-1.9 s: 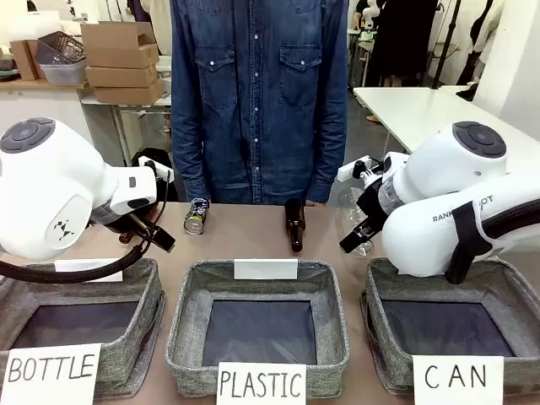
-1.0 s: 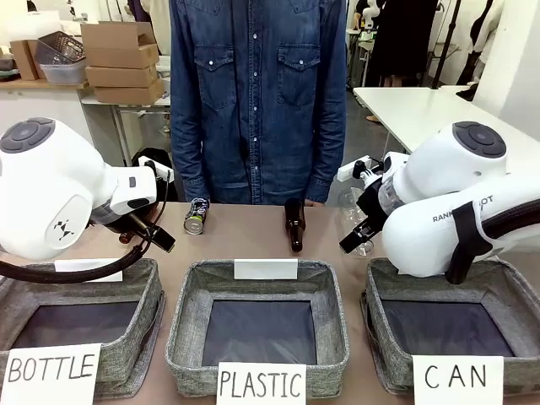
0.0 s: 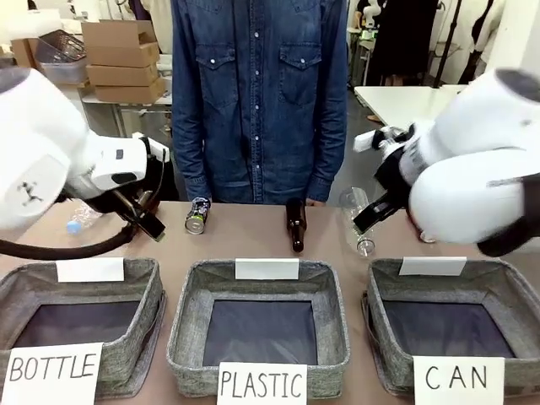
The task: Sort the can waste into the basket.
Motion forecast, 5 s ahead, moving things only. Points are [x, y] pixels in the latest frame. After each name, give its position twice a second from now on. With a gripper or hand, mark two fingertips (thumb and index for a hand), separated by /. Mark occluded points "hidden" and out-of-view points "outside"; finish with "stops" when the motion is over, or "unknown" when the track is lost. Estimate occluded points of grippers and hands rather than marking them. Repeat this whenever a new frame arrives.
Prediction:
brown glass bottle: [139, 217] [139, 217] [139, 217] [139, 217] [139, 217] [142, 214] [165, 186] [220, 89] [196, 107] [115, 253] [79, 325]
hand on the left: outside outside outside [212, 207]/[204, 216] [189, 195]/[176, 201] [160, 205]/[138, 210] [178, 179]/[159, 189] [213, 84]/[234, 89] [198, 97]/[206, 117] [132, 235]/[127, 257] [125, 274]/[124, 290]
robot's left gripper: [156, 235]/[127, 214] [127, 206]/[95, 179] [89, 219]/[76, 200] outside [5, 104]/[36, 136] outside/[7, 126] outside/[14, 128] stops
robot's right gripper: [389, 207]/[358, 224] [419, 176]/[384, 194] [429, 186]/[404, 181] [501, 153]/[512, 100] [518, 140]/[530, 84] [520, 144]/[536, 85] [518, 152]/[507, 107] outside/[512, 145] outside/[525, 150] [534, 180]/[490, 163] [460, 198]/[427, 194]

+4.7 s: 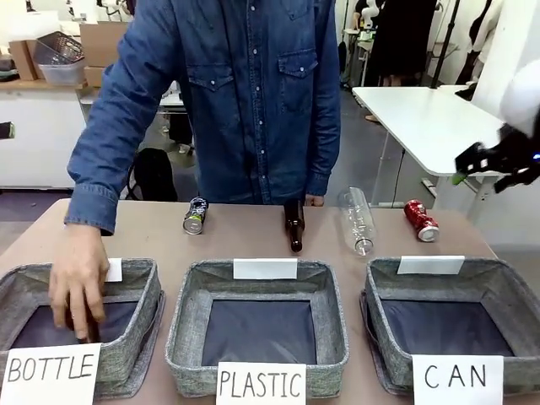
brown glass bottle: [83, 325] [76, 325] [70, 325] stops
brown glass bottle: [295, 224] [295, 224] [295, 224] [295, 224] [295, 224] [295, 224] [295, 224] [292, 218] [283, 203] [259, 87] [253, 68]
dented red can: [421, 221] [420, 219] [419, 218] [418, 217] [418, 217] [419, 217] [421, 218] [437, 208] [478, 181] [510, 200] [497, 242]
hand on the left: [101, 304]/[100, 321] [141, 254]/[139, 269] [180, 205]/[178, 218] [200, 190]/[196, 200] outside outside outside outside outside outside [225, 137]/[234, 156]
hand on the right: [305, 205]/[311, 213] [302, 206]/[307, 214] [298, 207]/[304, 215] [291, 205]/[297, 213] [288, 203]/[294, 212] [292, 205]/[298, 213] [294, 194]/[300, 205] [284, 179]/[295, 196] [273, 187]/[297, 208] [270, 76]/[238, 89] [267, 63]/[235, 70]
robot's right gripper: [493, 191]/[455, 181] [454, 204]/[421, 201] [442, 213]/[410, 207] [438, 215]/[405, 209] [434, 217]/[402, 212] [419, 221]/[414, 220] [425, 222]/[411, 220] [426, 222]/[412, 220] [482, 185]/[465, 182] [520, 202]/[500, 198] [493, 250]/[475, 252]

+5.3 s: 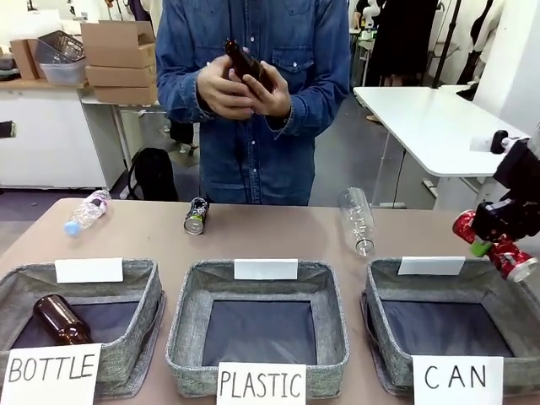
brown glass bottle: [249, 69] [240, 68] [170, 119] [121, 228] [102, 315] [97, 316] stops
dented red can: [494, 246] [476, 288] [430, 316] [410, 325] stops
hand on the left: [231, 58]/[255, 91] [246, 52]/[248, 78] [190, 110]/[184, 145] [140, 220]/[120, 250] [120, 299]/[91, 316] [137, 252]/[114, 262] [192, 187]/[185, 193] [199, 191]/[192, 198] [206, 196]/[199, 203] [213, 185]/[211, 194] [105, 202]/[78, 201]
hand on the right: [262, 63]/[232, 73] [276, 86]/[240, 118] [296, 167]/[287, 183] [303, 203]/[308, 210] [300, 202]/[306, 209] [297, 203]/[303, 210] [293, 205]/[299, 212] [294, 205]/[300, 212] [296, 206]/[302, 213] stops
robot's left gripper: outside/[12, 127] outside/[12, 127] outside/[12, 127] outside/[12, 127] outside/[12, 127] outside/[12, 127] outside/[12, 127] outside/[12, 127] outside/[12, 127] outside/[14, 128] [47, 120]/[55, 142]
robot's right gripper: [494, 251]/[477, 252] [507, 247]/[471, 248] [509, 238]/[469, 237] [508, 238]/[468, 236] [485, 209]/[473, 181] [469, 156]/[492, 104] stops

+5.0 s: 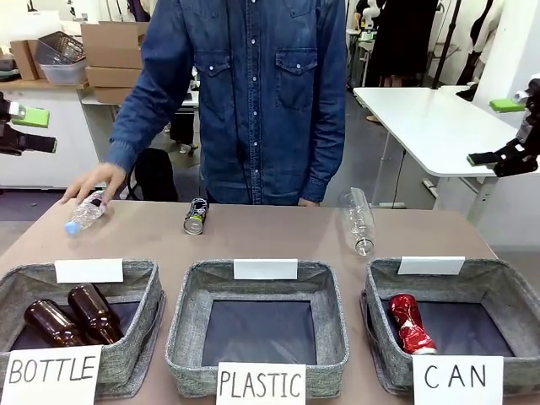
small plastic bottle with blue cap: [88, 212] [94, 209] [160, 132] [225, 54] [238, 244] [241, 323] stops
hand on the left: [105, 202]/[78, 201] [111, 212]/[78, 213] [162, 128]/[162, 135] [213, 45]/[246, 57] [240, 221]/[255, 253] [248, 236]/[254, 262] [236, 185]/[238, 195] [214, 195]/[212, 204] [196, 203]/[191, 212] outside [216, 203]/[209, 213]
hand on the right: [300, 206]/[305, 214] [298, 206]/[304, 214] [299, 206]/[305, 214] [300, 207]/[305, 214] [304, 204]/[310, 210] [305, 204]/[311, 210] [301, 204]/[307, 211] [293, 204]/[299, 211] [287, 203]/[293, 211] [289, 204]/[297, 210] [327, 191]/[346, 196]
robot's left gripper: [47, 120]/[55, 142] outside outside [40, 125]/[33, 150] [34, 118]/[24, 144] [2, 114]/outside [24, 122]/[15, 149] outside [89, 147]/[68, 164] [180, 178]/[153, 182] [185, 184]/[160, 191]

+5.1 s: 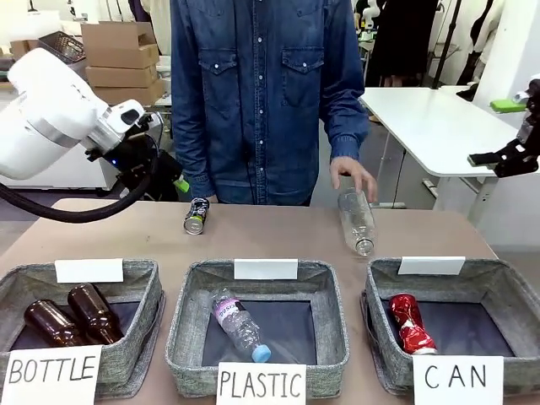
black Pepsi can: [197, 216] [197, 216] [197, 216] [196, 216] [196, 216] [196, 216] [194, 216] [192, 214] [138, 204] [94, 211] [108, 196]
small plastic bottle with blue cap: [240, 325] [240, 325] [240, 325] [240, 325] [240, 325] [216, 320] [220, 329] stops
large clear plastic bottle: [357, 221] [348, 213] [288, 96] [276, 64] [271, 211] [272, 329] [277, 322] stops
hand on the left: [216, 203]/[209, 213] outside outside outside outside outside outside outside [192, 204]/[187, 213] [197, 205]/[192, 213] [208, 205]/[202, 213]
hand on the right: [336, 187]/[359, 192] [329, 199]/[360, 208] [301, 98]/[278, 110] [299, 70]/[258, 93] [280, 188]/[273, 211] [273, 295]/[268, 320] [286, 183]/[292, 198] [297, 203]/[302, 209] [294, 202]/[300, 207] [296, 203]/[302, 208] [307, 204]/[312, 211]
robot's left gripper: [187, 189]/[161, 196] [211, 200]/[184, 208] [209, 212]/[179, 217] [205, 216]/[176, 224] [207, 216]/[178, 224] [198, 222]/[190, 224] [197, 224]/[196, 224] [201, 219]/[187, 222] [140, 214]/[127, 216] [86, 214]/[84, 202] [87, 224]/[86, 212]

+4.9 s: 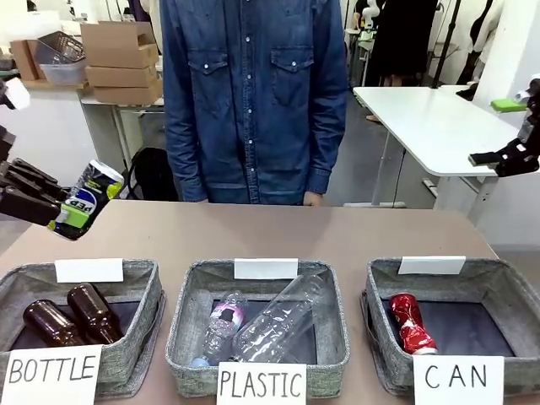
black Pepsi can: [85, 200] [199, 182] [403, 208] [464, 267] [466, 251] [480, 313] [481, 338] stops
hand on the left: [208, 205]/[202, 213] outside [222, 208]/[216, 215] outside outside [217, 207]/[211, 214] stops
hand on the right: [305, 203]/[310, 210] [314, 206]/[320, 214] outside [312, 207]/[318, 214] [310, 206]/[316, 214] stops
robot's left gripper: [85, 220]/[84, 207] [126, 208]/[127, 192] [380, 229]/[380, 206] [451, 285]/[450, 267] [456, 268]/[451, 253] [454, 269]/[446, 245] [442, 263]/[434, 234] [316, 196]/[311, 183] [118, 158]/[127, 176] [56, 131]/[71, 165] [52, 125]/[63, 160]
robot's right gripper: [472, 160]/[492, 109] [483, 154]/[507, 99] outside outside outside outside outside outside [470, 185]/[485, 136] [378, 176]/[380, 123] [390, 159]/[395, 104]

